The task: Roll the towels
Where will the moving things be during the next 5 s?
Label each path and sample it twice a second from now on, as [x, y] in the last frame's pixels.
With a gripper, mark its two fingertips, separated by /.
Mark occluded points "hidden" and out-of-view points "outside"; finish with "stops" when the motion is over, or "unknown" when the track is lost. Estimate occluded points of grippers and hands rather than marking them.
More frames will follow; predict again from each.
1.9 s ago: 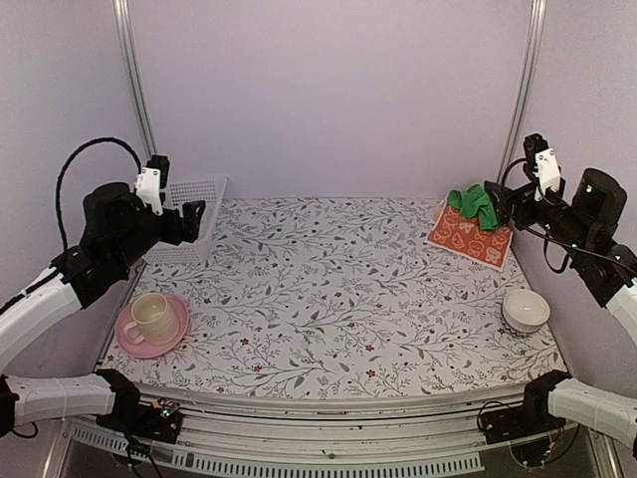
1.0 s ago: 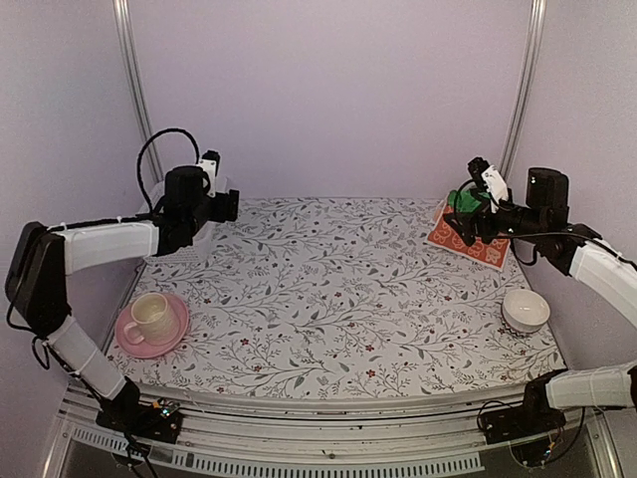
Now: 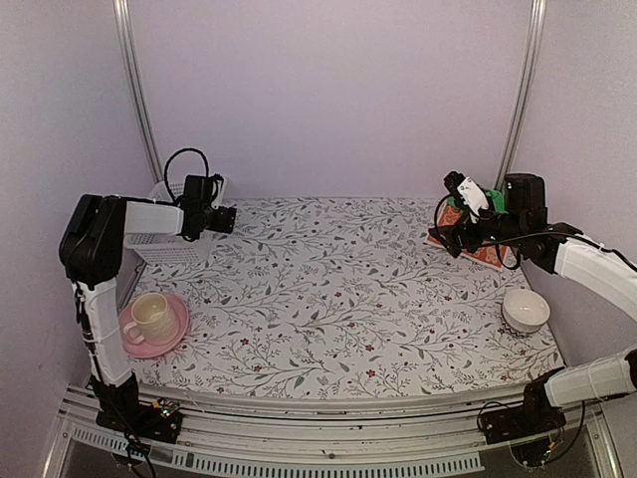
green towel: [475, 205] [475, 205] [475, 205] [475, 205] [475, 205] [475, 205] [474, 205] [464, 201] [415, 208] [389, 227] [397, 233]
robot's left gripper: [200, 211]/[230, 217] [184, 212]/[215, 216] [176, 213]/[207, 216] [208, 200]/[241, 208] [231, 215]/[264, 227] [240, 223]/[272, 235] [241, 224]/[273, 236] [244, 223]/[276, 235] [249, 230]/[280, 244] [287, 227]/[314, 250] [328, 252]/[346, 283]
robot's right gripper: [429, 231]/[454, 204] [428, 235]/[452, 207] [428, 235]/[453, 208] [443, 206]/[472, 191] [486, 216]/[513, 212] [484, 215]/[499, 212] [487, 226]/[491, 225] [489, 198]/[489, 198] [430, 129]/[430, 129] [427, 151]/[427, 151] [437, 164]/[437, 164]

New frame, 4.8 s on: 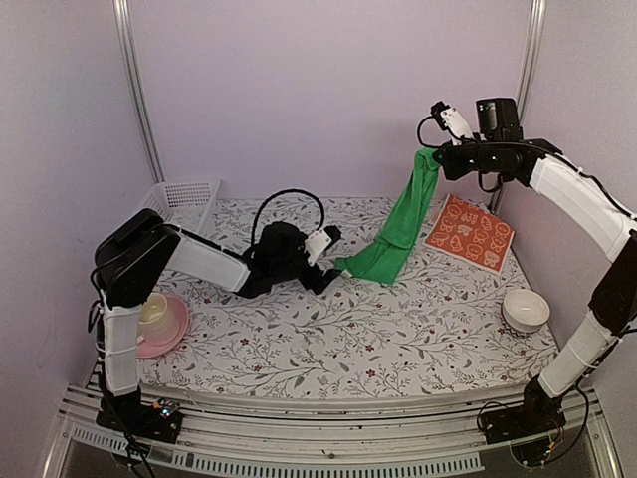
green towel: [396, 230] [399, 236] [398, 238] [394, 239] [390, 239] [385, 241] [380, 245] [358, 257] [336, 272] stops
robot's left gripper: [318, 245]/[340, 273] [327, 249]/[339, 284] [345, 217]/[347, 250] [349, 234]/[350, 260] [348, 245]/[349, 265] [349, 257]/[350, 261] [327, 259]/[327, 259] [288, 213]/[288, 213] [279, 231]/[279, 231] stops
robot's right gripper: [436, 156]/[436, 156] [436, 166]/[437, 166] [422, 188]/[422, 187] [408, 186]/[409, 186] [410, 186]/[411, 186] [406, 187]/[406, 187] [423, 182]/[423, 182] [458, 203]/[460, 202] [441, 236]/[453, 226] [412, 277]/[417, 259] [404, 283]/[410, 268]

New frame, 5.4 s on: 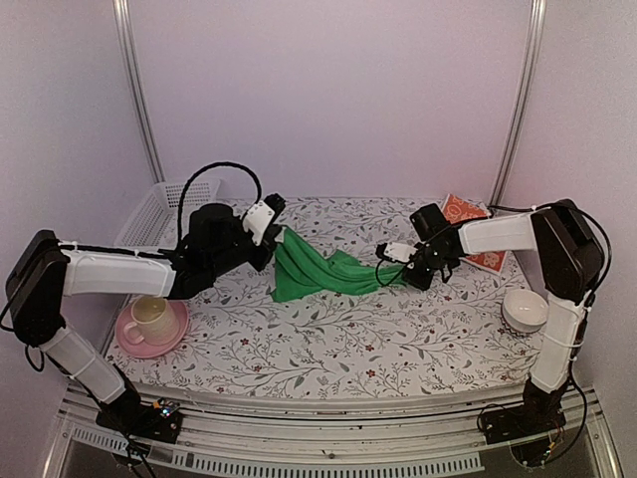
green towel: [336, 272] [333, 276] [330, 281] [327, 284] [328, 285] [329, 286] [329, 286] [330, 286] [330, 287] [350, 282] [371, 276]
robot's left gripper: [279, 229]/[279, 229] [277, 173]/[277, 173] [252, 209]/[252, 209] [243, 213]/[243, 213] [246, 216]/[246, 216] [249, 218]/[249, 218] [251, 220]/[251, 220] [251, 219]/[251, 219] [253, 221]/[253, 221] [255, 216]/[255, 216] [232, 237]/[232, 237]
robot's right gripper: [405, 278]/[405, 277] [430, 202]/[431, 201] [401, 257]/[402, 255] [402, 284]/[407, 265] [403, 313]/[406, 299] [401, 315]/[405, 303] [401, 312]/[403, 306] [401, 317]/[403, 311] [400, 308]/[401, 307] [451, 204]/[451, 204] [493, 178]/[494, 178]

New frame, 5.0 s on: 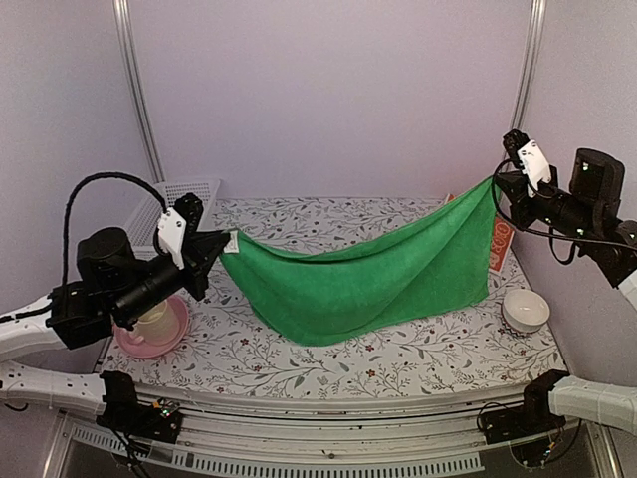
green towel: [373, 276] [357, 274] [333, 275] [336, 264] [350, 262] [358, 277] [349, 274] [343, 260] [343, 263] [343, 270] [343, 276]
robot's left gripper: [229, 236]/[229, 236] [220, 229]/[220, 229] [228, 227]/[228, 227] [238, 218]/[239, 218] [231, 213]/[231, 213] [222, 241]/[222, 241] [241, 221]/[241, 221] [254, 214]/[254, 214] [255, 225]/[255, 225] [249, 226]/[249, 226] [249, 246]/[249, 246]
robot's right gripper: [496, 177]/[496, 177] [480, 189]/[480, 188] [438, 217]/[438, 216] [435, 212]/[436, 211] [458, 196]/[459, 195] [510, 193]/[511, 193] [459, 227]/[459, 227] [441, 212]/[442, 212] [443, 223]/[443, 222] [446, 241]/[446, 241] [447, 252]/[447, 252]

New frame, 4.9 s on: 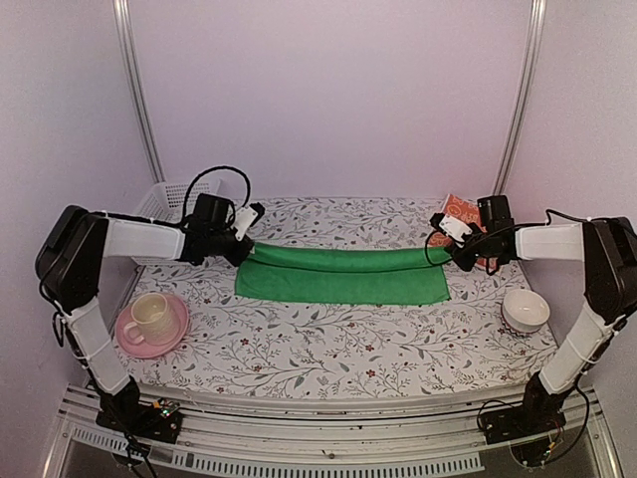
robot's left gripper: [249, 243]/[249, 243] [250, 259]/[251, 259] [246, 262]/[246, 262] [246, 269]/[247, 270] [240, 273]/[247, 278] [226, 264]/[248, 278] [230, 239]/[261, 256] [224, 257]/[252, 274] [222, 268]/[246, 283] [219, 269]/[239, 280] [211, 262]/[236, 274]
robot's right gripper: [447, 248]/[448, 248] [446, 272]/[447, 271] [449, 277]/[449, 276] [450, 288]/[450, 287] [451, 300]/[453, 294] [453, 303]/[456, 288] [439, 281]/[448, 257] [435, 297]/[444, 273] [438, 315]/[443, 294] [440, 324]/[443, 306] [437, 297]/[443, 277]

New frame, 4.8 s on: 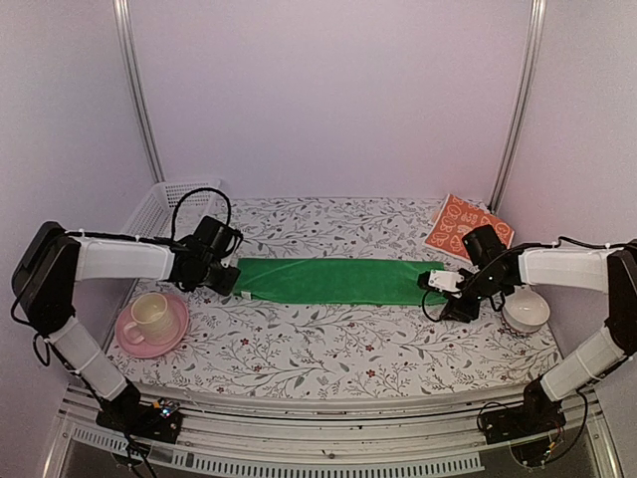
robot's left gripper: [215, 271]/[233, 281] [223, 247]/[239, 251] [232, 262]/[244, 265] [237, 263]/[246, 265] [237, 266]/[246, 268] [239, 267]/[244, 267] [242, 266]/[242, 266] [241, 252]/[241, 252] [236, 251]/[242, 252] [228, 246]/[246, 250] [250, 274]/[251, 274]
robot's right gripper: [441, 317]/[445, 297] [430, 277]/[439, 258] [415, 295]/[424, 278] [413, 307]/[421, 289] [412, 313]/[419, 295] [411, 316]/[418, 298] [411, 320]/[418, 302] [411, 319]/[418, 301] [411, 319]/[418, 302] [411, 315]/[419, 294] [411, 310]/[419, 288]

